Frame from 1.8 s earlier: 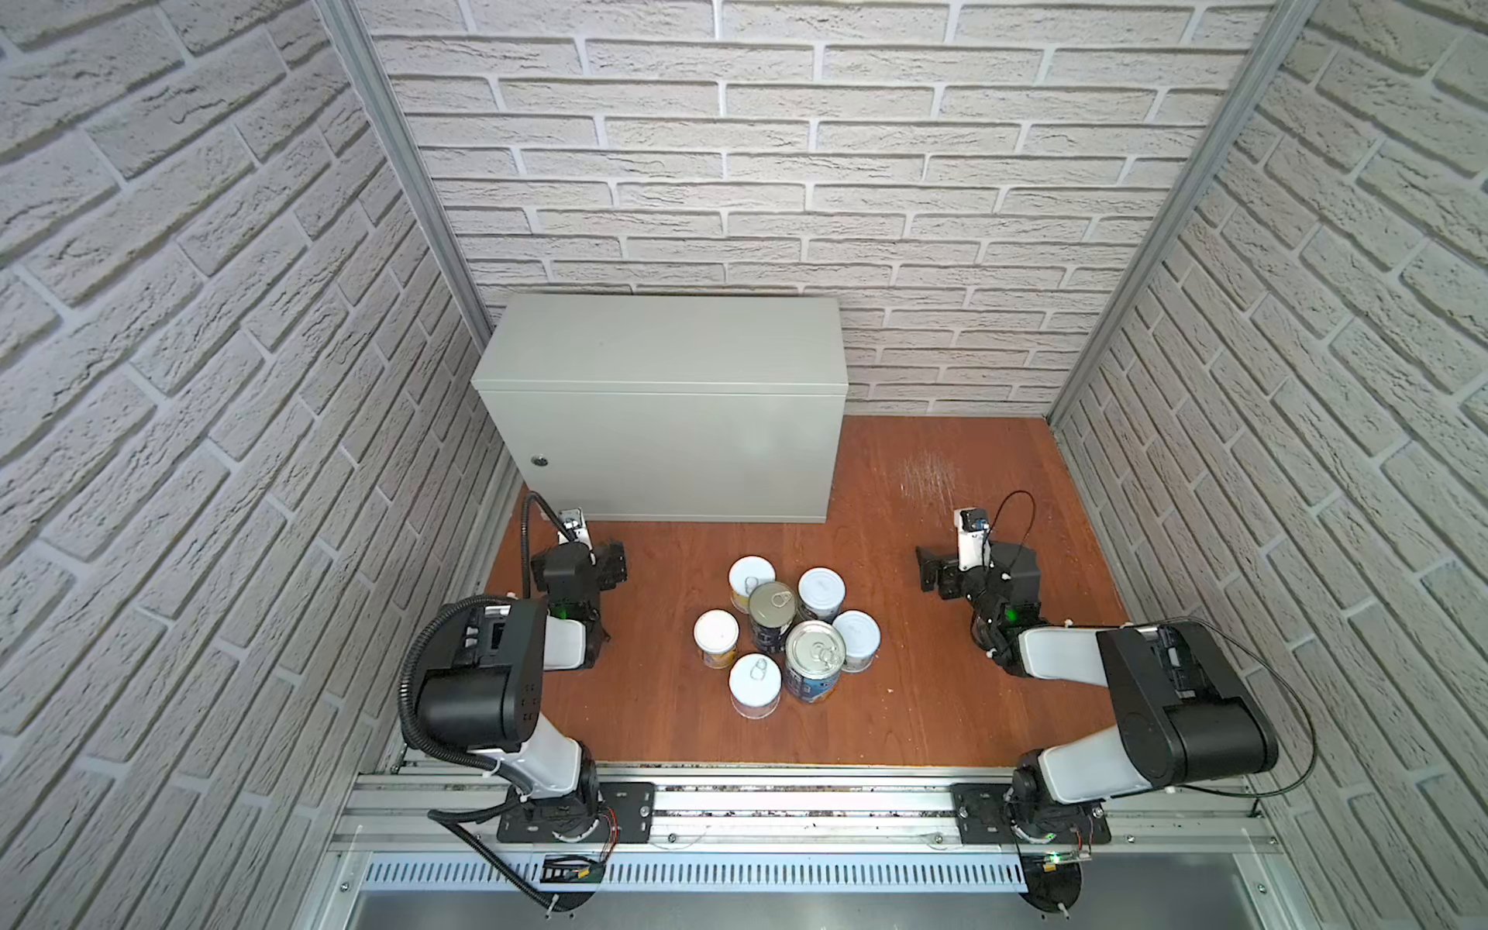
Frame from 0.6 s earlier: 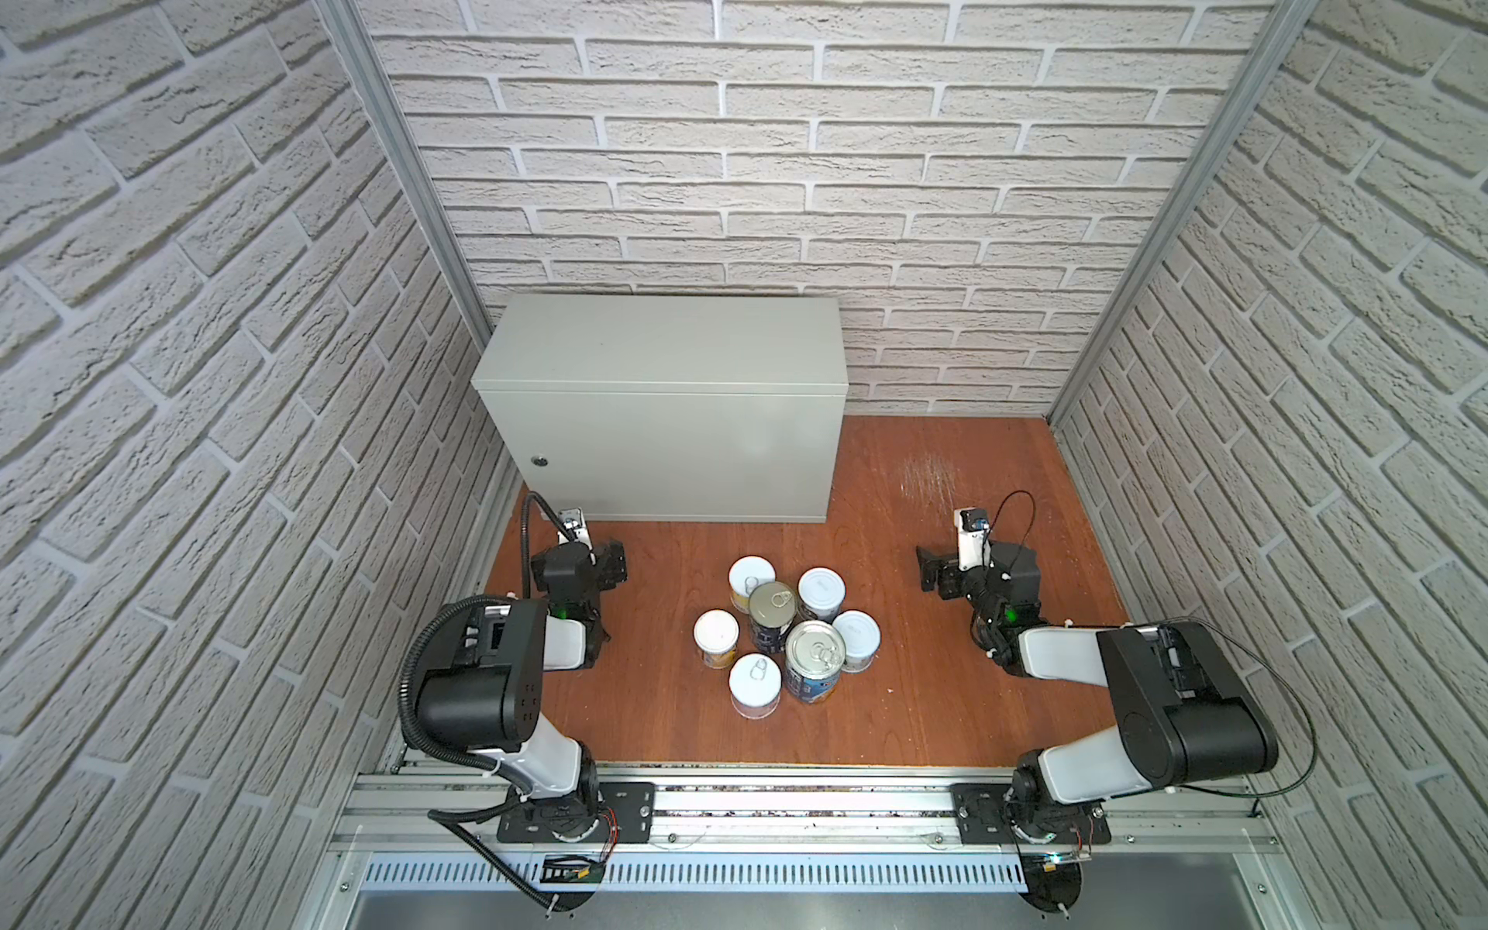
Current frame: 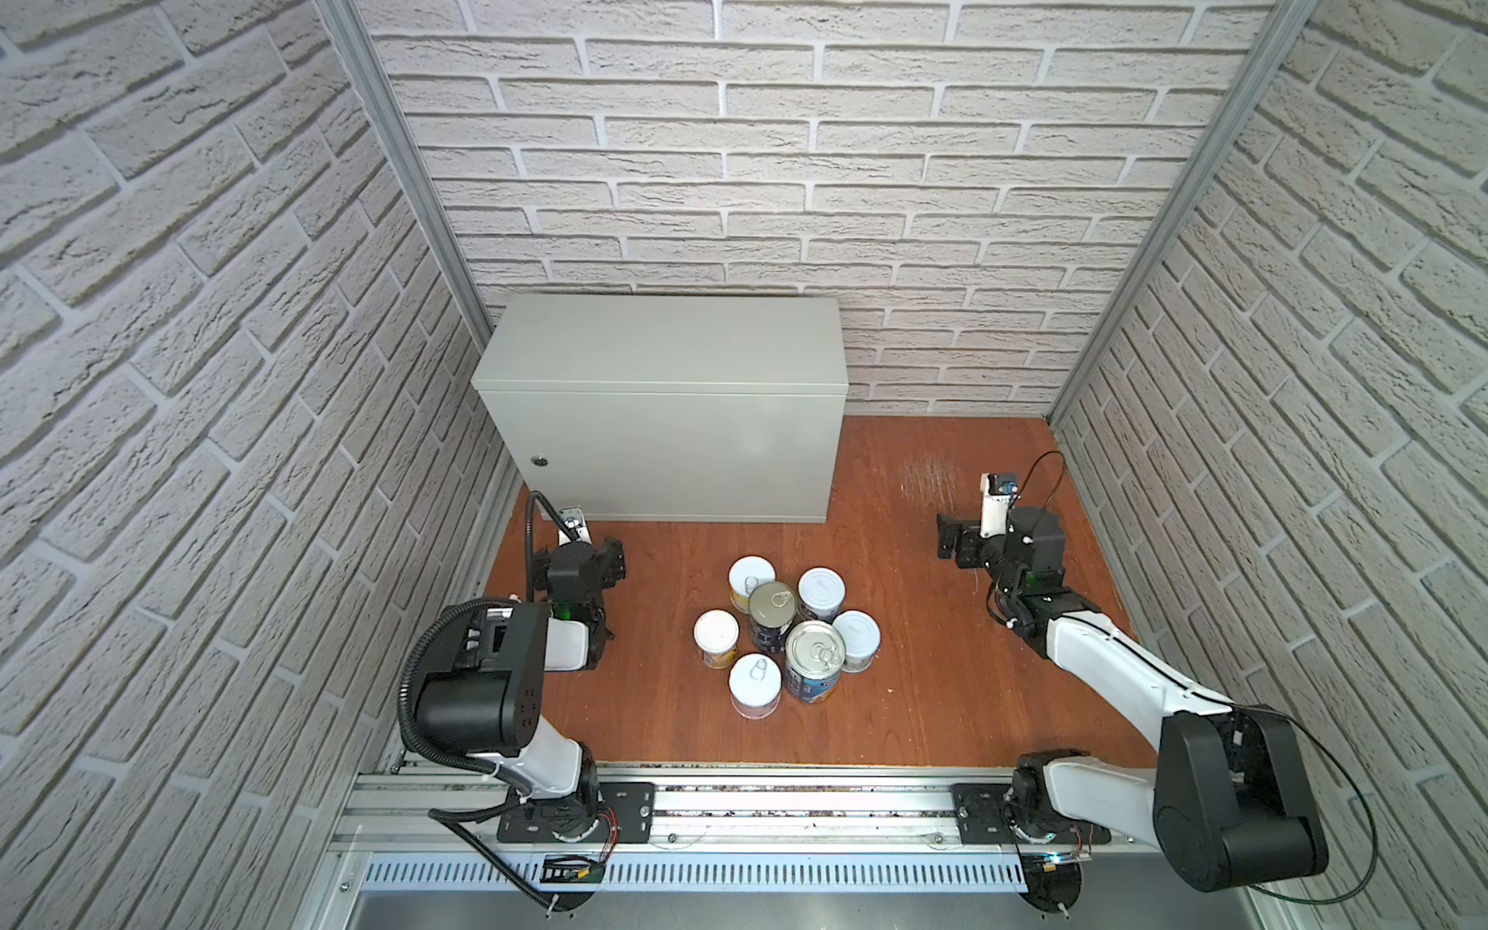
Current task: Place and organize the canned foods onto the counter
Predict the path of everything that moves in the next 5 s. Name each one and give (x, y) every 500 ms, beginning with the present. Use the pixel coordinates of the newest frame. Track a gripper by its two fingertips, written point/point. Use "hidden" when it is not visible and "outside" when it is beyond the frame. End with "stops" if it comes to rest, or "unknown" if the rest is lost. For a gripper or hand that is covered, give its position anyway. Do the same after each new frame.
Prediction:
left gripper: (616, 542)/(621, 565) (655, 533)/(665, 551) (691, 531)/(704, 546) (694, 567)/(707, 581) (683, 596)/(698, 613) (667, 605)/(678, 633) (663, 605)/(672, 636) (665, 599)/(673, 630) stops
right gripper: (939, 516)/(939, 544) (941, 529)/(942, 556) (940, 541)/(944, 566) (936, 530)/(947, 562) (863, 540)/(888, 577) (793, 584)/(813, 622) (755, 606)/(778, 642) stops

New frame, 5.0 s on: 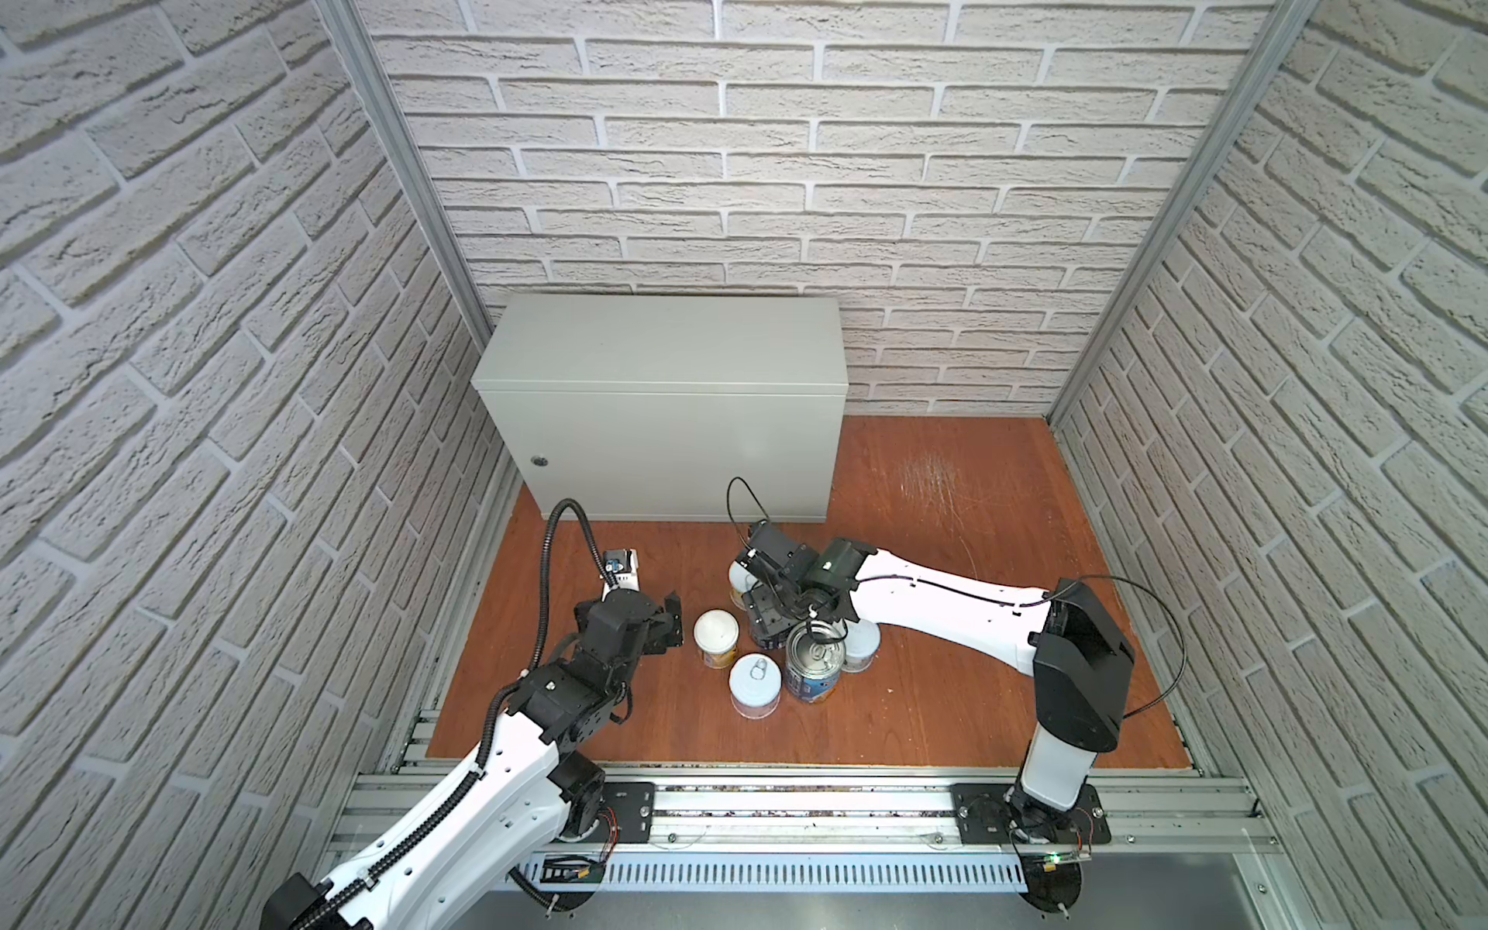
dark navy tall can: (772, 616) (772, 615) (772, 614) (774, 608) (774, 603) (779, 592) (786, 576) (792, 570) (792, 575) stops
left gripper: (672, 595)/(681, 623) (674, 593)/(683, 622) (676, 591)/(685, 621) (678, 591)/(688, 619) (683, 591)/(690, 618) (693, 589)/(695, 620) (711, 590)/(706, 623) (741, 594)/(746, 628) (761, 593)/(785, 624) (766, 581)/(799, 610) (767, 575)/(806, 602)
right gripper: (751, 607)/(774, 639) (753, 605)/(773, 636) (755, 603)/(772, 633) (758, 595)/(774, 625) (760, 589)/(776, 618) (766, 577)/(782, 604) (776, 559)/(792, 587) stops

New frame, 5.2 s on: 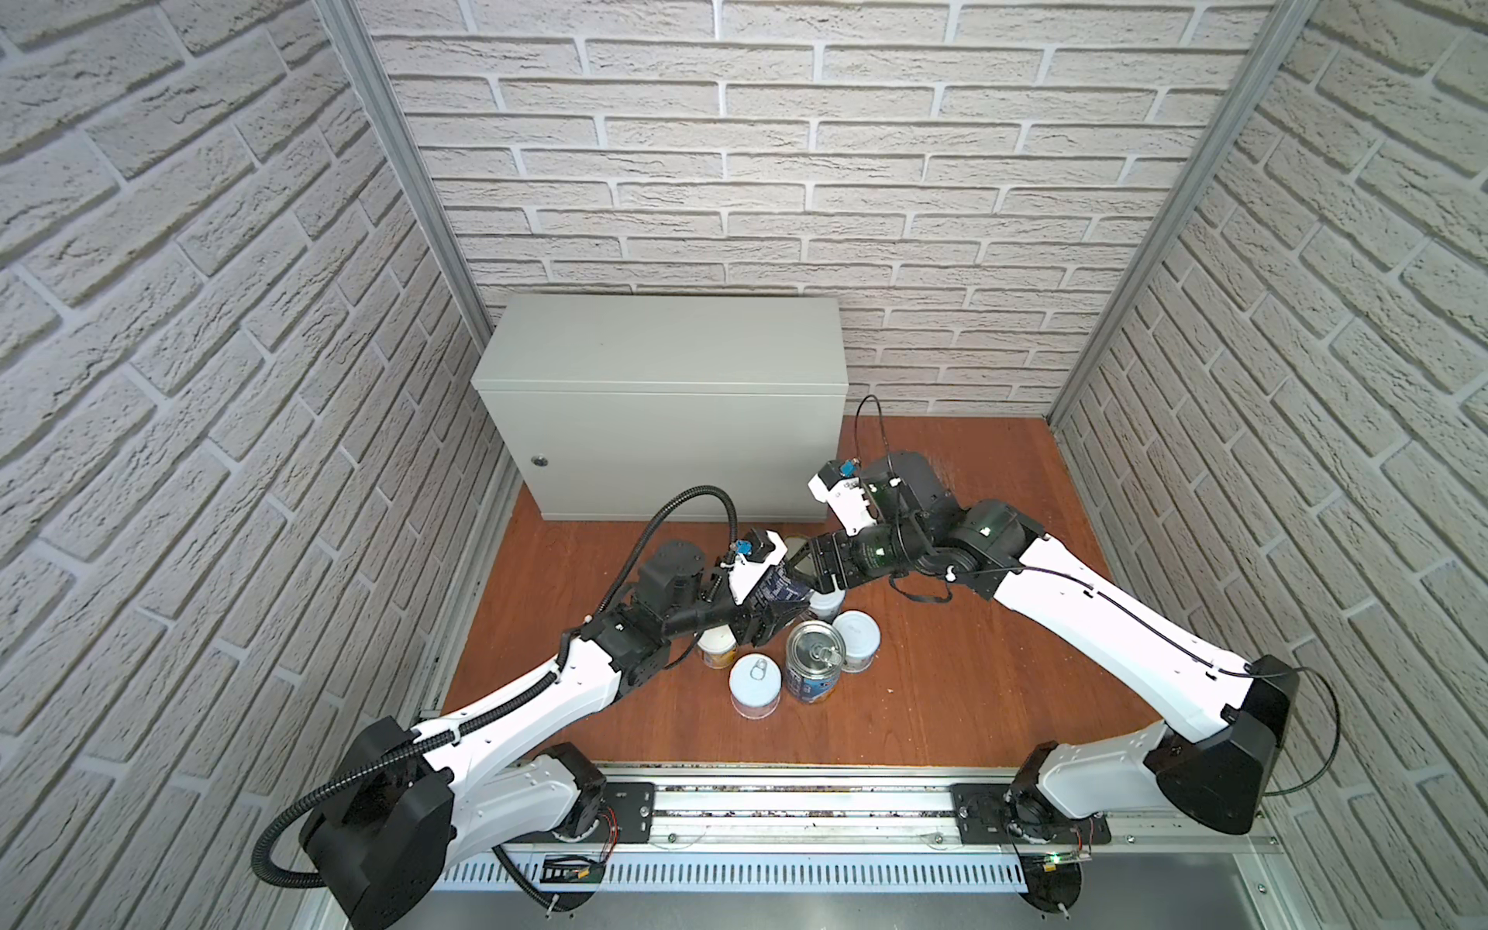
dark navy tall can: (784, 581) (784, 579) (779, 570) (751, 539) (742, 532) (743, 484) (732, 428) (696, 375) (622, 323) (575, 306) (559, 302)
left gripper: (767, 574)/(807, 600) (770, 574)/(809, 595) (765, 565)/(804, 584) (735, 544)/(772, 558) (723, 542)/(763, 551) (724, 493)/(763, 505) (712, 439)/(751, 451) (675, 386)/(717, 395) (603, 335)/(648, 337) (556, 315)/(603, 314) (540, 310)/(586, 307)
right gripper: (784, 553)/(802, 588) (784, 551)/(802, 588) (779, 539)/(797, 574) (779, 539)/(802, 572) (795, 551)/(830, 588) (804, 555)/(843, 600) (817, 565)/(859, 613) (827, 574)/(871, 623) (831, 577)/(875, 630) stops

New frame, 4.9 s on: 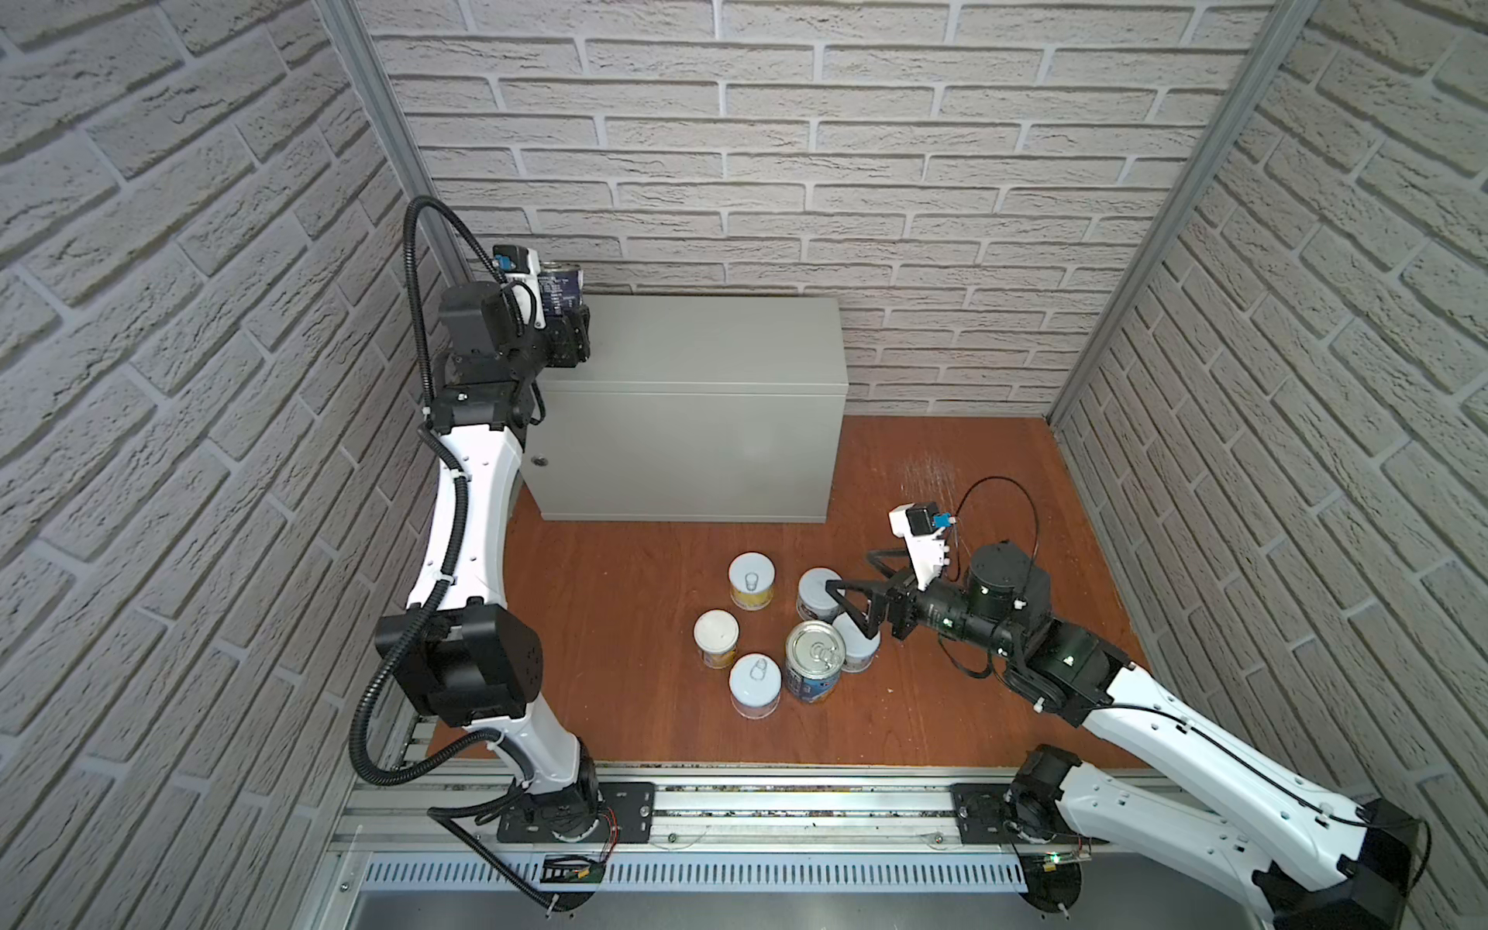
dark navy tall can: (560, 305) (555, 296) (549, 289) (542, 285) (535, 282) stops
left gripper: (542, 312)/(588, 309) (536, 305)/(581, 302) (530, 299)/(575, 296) (523, 296)/(569, 292) (517, 293)/(563, 289) (512, 294)/(567, 291) (507, 299)/(567, 297) (505, 311)/(563, 310) (505, 317)/(564, 316) (525, 337)/(579, 333) (548, 399)/(592, 392)
right gripper: (825, 584)/(867, 635) (825, 586)/(866, 636) (828, 588)/(868, 637) (837, 587)/(875, 638) (846, 586)/(883, 639) (849, 586)/(885, 641) (854, 587)/(888, 642) (864, 590)/(896, 645) (876, 594)/(906, 650) (886, 604)/(913, 658) (871, 602)/(900, 650)

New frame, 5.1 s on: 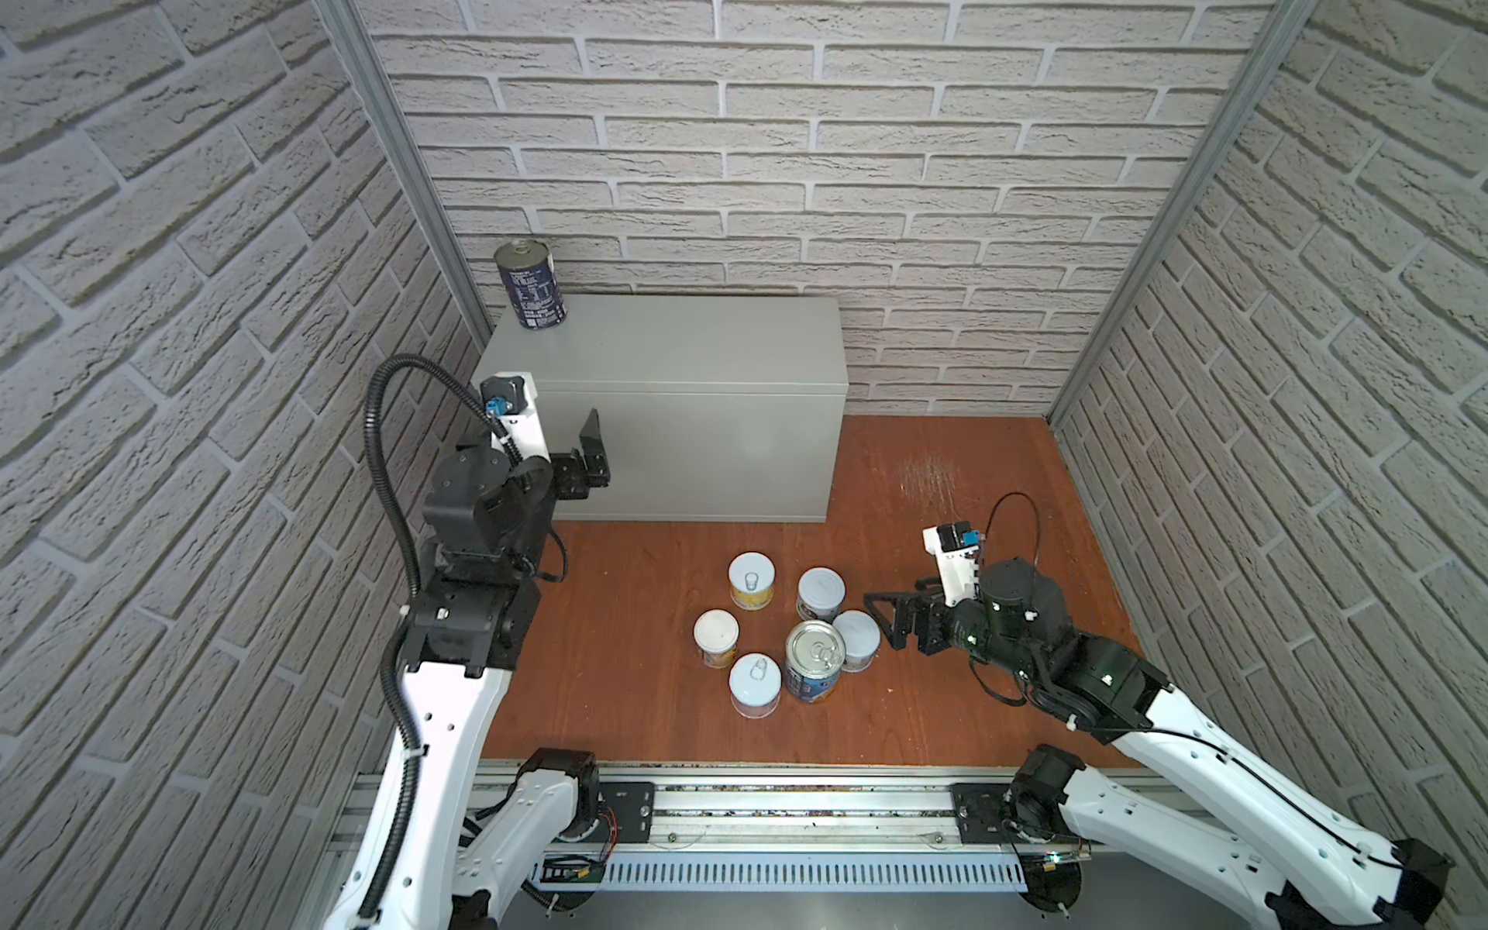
left gripper: (553, 418)/(595, 412) (572, 553)/(604, 539) (595, 603)/(623, 587) (616, 604)/(640, 591) (623, 600)/(648, 588) stops
right gripper: (865, 600)/(895, 646) (793, 618)/(821, 658) (774, 629)/(802, 671) (784, 639)/(812, 683) (781, 645)/(810, 689) (779, 649)/(809, 693) (779, 649)/(809, 693) (781, 650)/(809, 692) (784, 650)/(808, 689) (783, 645)/(805, 681) (780, 628)/(800, 663)

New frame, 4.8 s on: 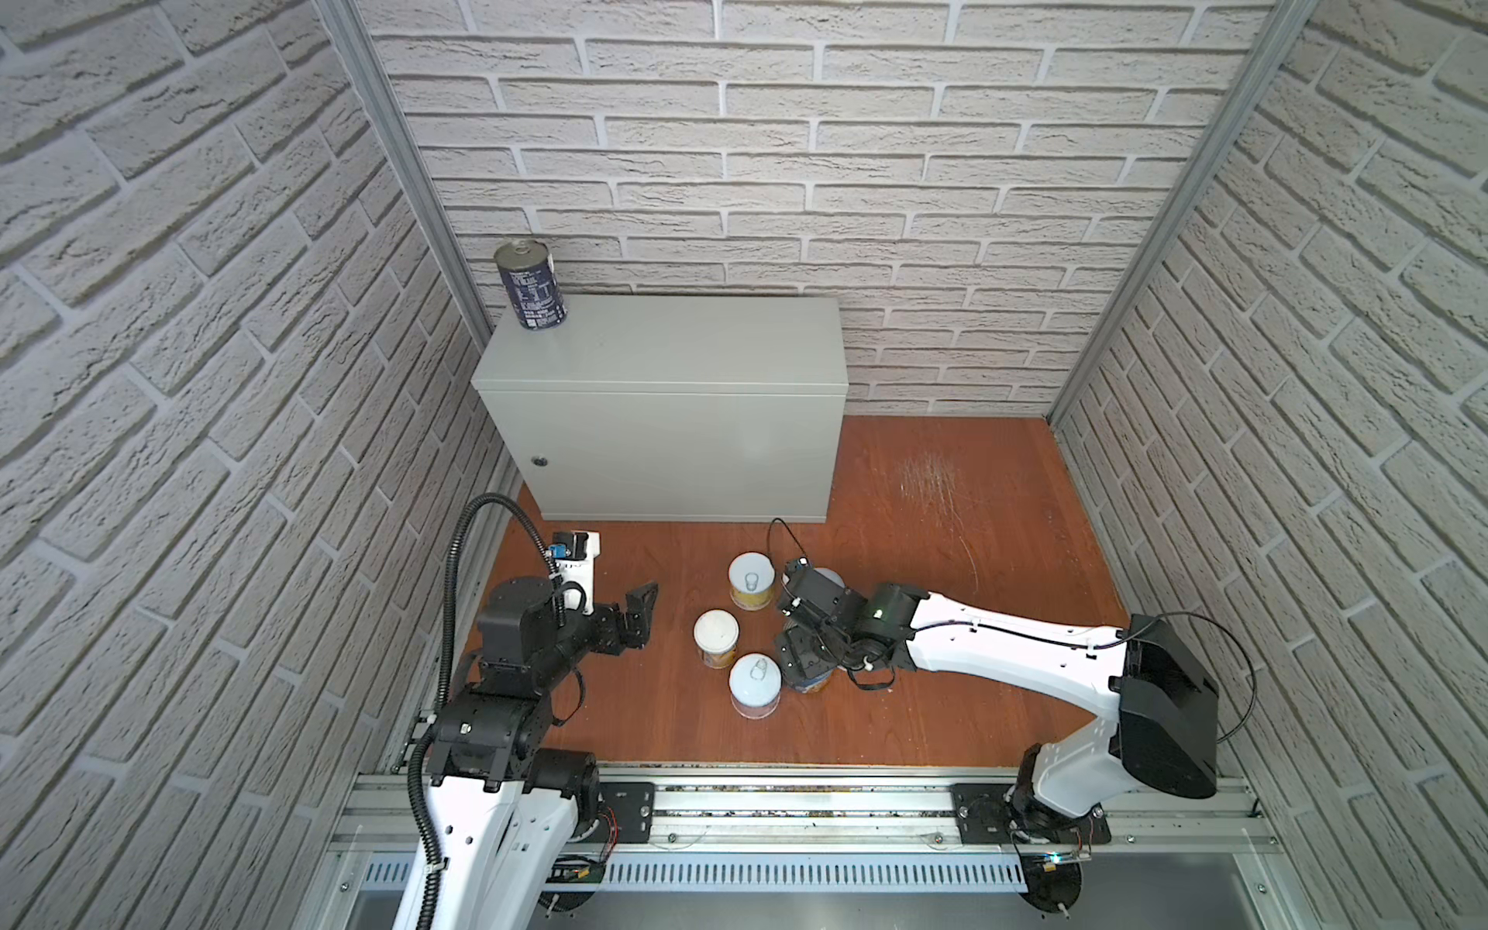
large blue can with silver lid: (809, 651) (802, 628) (795, 604) (802, 592) (809, 580) (816, 567) (823, 575) (825, 581) (809, 581) (797, 584) (791, 586)
left gripper: (630, 595)/(656, 584) (634, 594)/(659, 584) (637, 593)/(663, 584) (658, 591)/(681, 588) (679, 588)/(700, 593) (700, 586)/(718, 598) (736, 588)/(758, 605) (770, 588)/(795, 611) (773, 583)/(802, 610) stops
right gripper: (781, 639)/(802, 674) (779, 611)/(797, 646) (777, 584)/(793, 618) (786, 573)/(803, 608) (795, 562)/(813, 597) (804, 551)/(823, 586) (814, 559)/(832, 592) (818, 565)/(837, 598) (805, 562)/(824, 594) (796, 559)/(814, 593) (787, 555)/(806, 590)

